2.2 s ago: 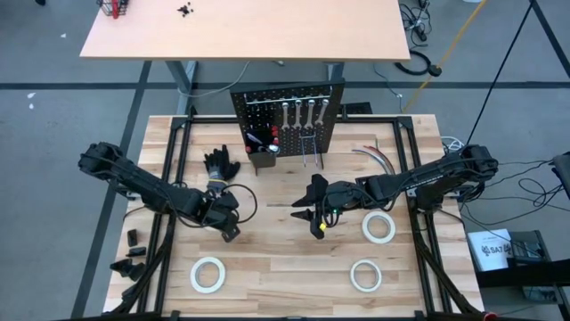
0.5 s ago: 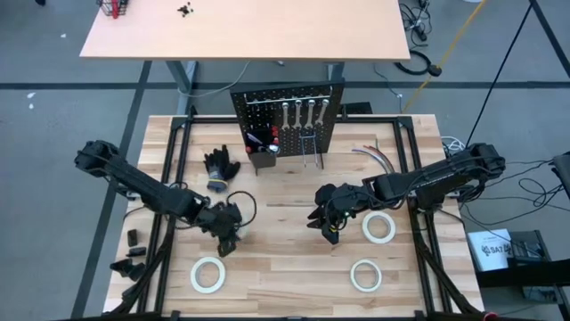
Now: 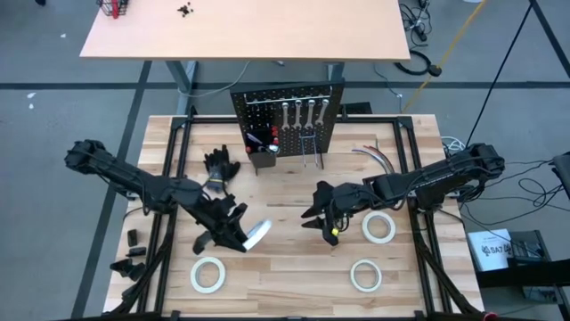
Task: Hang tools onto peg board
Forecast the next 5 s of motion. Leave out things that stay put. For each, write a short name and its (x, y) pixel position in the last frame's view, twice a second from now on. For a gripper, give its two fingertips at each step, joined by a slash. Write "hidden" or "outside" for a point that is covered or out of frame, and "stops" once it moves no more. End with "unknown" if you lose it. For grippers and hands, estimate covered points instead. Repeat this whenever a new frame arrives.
white tape roll: (256, 235) (255, 235) (258, 239) (257, 238) (257, 237) (262, 242) (270, 246) (272, 247) (288, 247) (320, 211) (328, 186)
robot's left gripper: (251, 247)/(248, 250) (247, 248)/(244, 251) (250, 253)/(247, 255) (248, 250)/(245, 252) (249, 248)/(246, 250) (254, 253)/(250, 255) (261, 261)/(257, 262) (269, 249)/(262, 252) (269, 238)/(256, 243) (280, 210)/(274, 218) (274, 200)/(271, 211)
robot's right gripper: (302, 226)/(302, 218) (291, 221)/(288, 211) (289, 224)/(286, 212) (289, 230)/(284, 209) (289, 230)/(284, 209) (294, 240)/(285, 219) (290, 247)/(281, 230) (289, 243)/(286, 238) (303, 241)/(300, 236) (333, 215)/(333, 211) (340, 190)/(341, 186)

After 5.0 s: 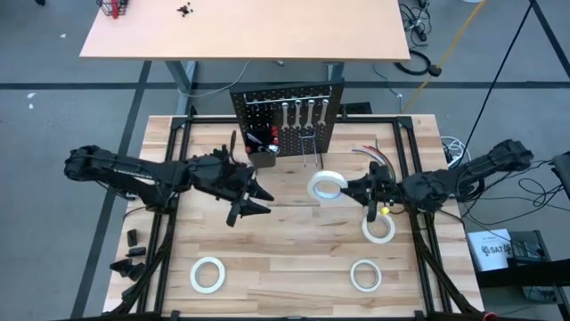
white tape roll: (328, 186) (319, 179) (312, 168) (312, 151) (312, 141) (311, 140) (305, 139) (307, 140) stops
robot's left gripper: (274, 200)/(271, 211) (274, 188)/(275, 199) (272, 188)/(274, 200) (272, 188)/(274, 200) (272, 189)/(274, 201) (270, 196)/(272, 209) (266, 205)/(267, 217) (264, 206)/(266, 217) stops
robot's right gripper: (340, 190)/(341, 186) (333, 180)/(333, 176) (323, 169)/(324, 165) (321, 154)/(322, 151) (321, 143)/(323, 140) (320, 137)/(325, 132) (318, 141)/(321, 138) (321, 139)/(323, 138) (321, 139)/(323, 138) (324, 137)/(326, 136) (313, 145)/(313, 145)

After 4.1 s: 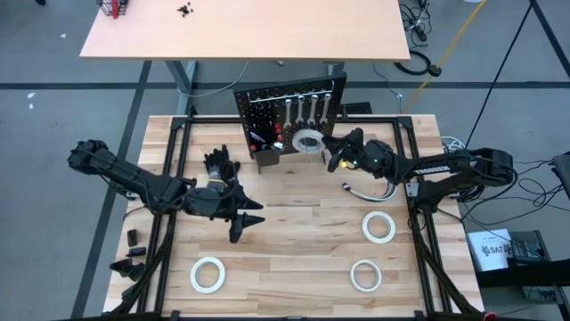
robot's left gripper: (264, 207)/(265, 219) (263, 210)/(265, 221) (263, 209)/(265, 221) (263, 208)/(265, 220) (263, 209)/(265, 220) (259, 215)/(260, 227) (239, 232)/(239, 245) (211, 243)/(207, 257) (213, 251)/(211, 264) (212, 255)/(212, 267) (215, 259)/(216, 262)
robot's right gripper: (321, 139)/(323, 137) (322, 137)/(324, 136) (310, 144)/(310, 144) (305, 145)/(305, 145) (309, 135)/(309, 135) (310, 135)/(310, 135) (304, 161)/(304, 161) (305, 205)/(305, 205) (313, 221)/(313, 221) (319, 227)/(319, 227) (319, 234)/(319, 233)

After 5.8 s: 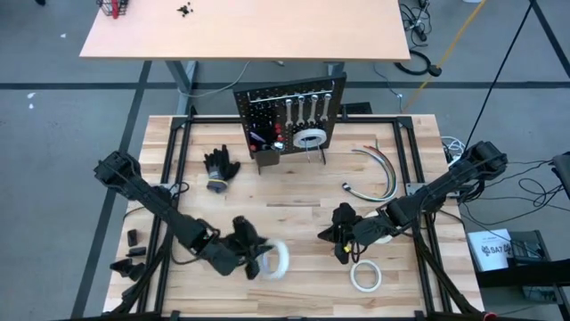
white tape roll: (273, 259) (284, 235) (282, 219) (283, 219) (289, 217) (301, 211) (310, 203) (312, 187) (313, 171) (315, 157) (313, 153)
robot's left gripper: (269, 245)/(270, 248) (283, 217)/(284, 221) (280, 202)/(281, 205) (279, 201)/(281, 204) (278, 203)/(281, 212) (263, 196)/(266, 206) (264, 198)/(267, 208) (267, 198)/(271, 208) stops
robot's right gripper: (318, 236)/(318, 236) (307, 226)/(307, 225) (298, 219)/(302, 216) (290, 221)/(295, 217) (296, 218)/(298, 216) (311, 213)/(312, 209) (326, 206)/(326, 201) (326, 187)/(325, 182) (326, 171)/(325, 167) (328, 158)/(327, 154) (325, 155)/(325, 151)

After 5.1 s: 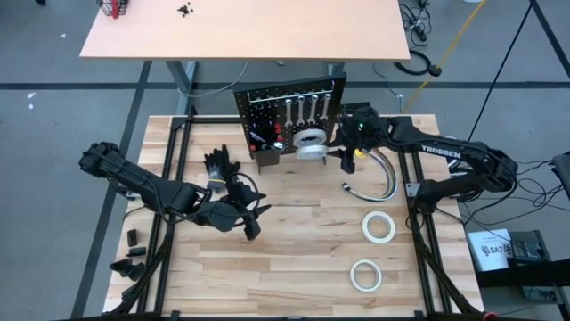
white tape roll: (313, 152) (313, 155) (313, 155) (313, 155) (311, 155) (309, 149) (310, 142) stops
robot's left gripper: (267, 195)/(271, 204) (267, 196)/(271, 206) (267, 196)/(271, 206) (267, 197)/(271, 207) (267, 196)/(271, 206) (267, 196)/(271, 206) (263, 197)/(267, 207) (246, 177)/(248, 187) (242, 142)/(242, 142) (247, 131)/(247, 131) (249, 123)/(249, 123)
robot's right gripper: (326, 155)/(326, 148) (331, 148)/(333, 140) (323, 152)/(324, 147) (314, 161)/(314, 161) (311, 161)/(311, 161) (313, 145)/(313, 145) (312, 138)/(312, 138) (314, 141)/(314, 141) (320, 168)/(320, 168) (321, 186)/(321, 186) (326, 205)/(326, 205)

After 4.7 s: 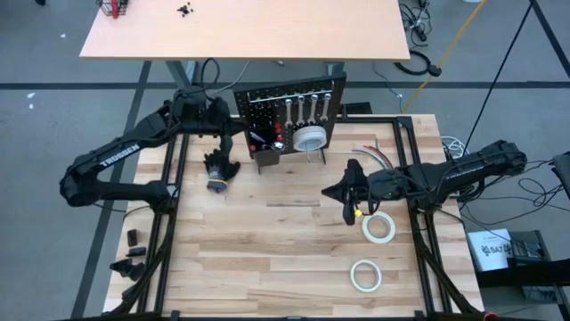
white tape roll: (379, 227) (379, 227) hidden hidden (379, 227) (379, 227) (379, 227) (366, 227) (345, 226) (325, 225) (316, 227)
robot's left gripper: (249, 127)/(249, 127) (248, 120)/(248, 120) (244, 116)/(244, 116) (232, 138)/(233, 142) (245, 191)/(245, 195) (255, 211)/(255, 215) (261, 222)/(260, 226) (263, 221)/(263, 225) (272, 219)/(271, 221) (285, 228)/(285, 230) (290, 229)/(292, 229)
robot's right gripper: (321, 192)/(321, 192) (333, 215)/(333, 215) (353, 225)/(353, 225) (369, 224)/(369, 223) (384, 223)/(393, 216) (387, 228)/(396, 223) (386, 230)/(397, 228) (382, 233)/(391, 231) (351, 225)/(354, 225) (328, 214)/(331, 212) (322, 217)/(325, 215)

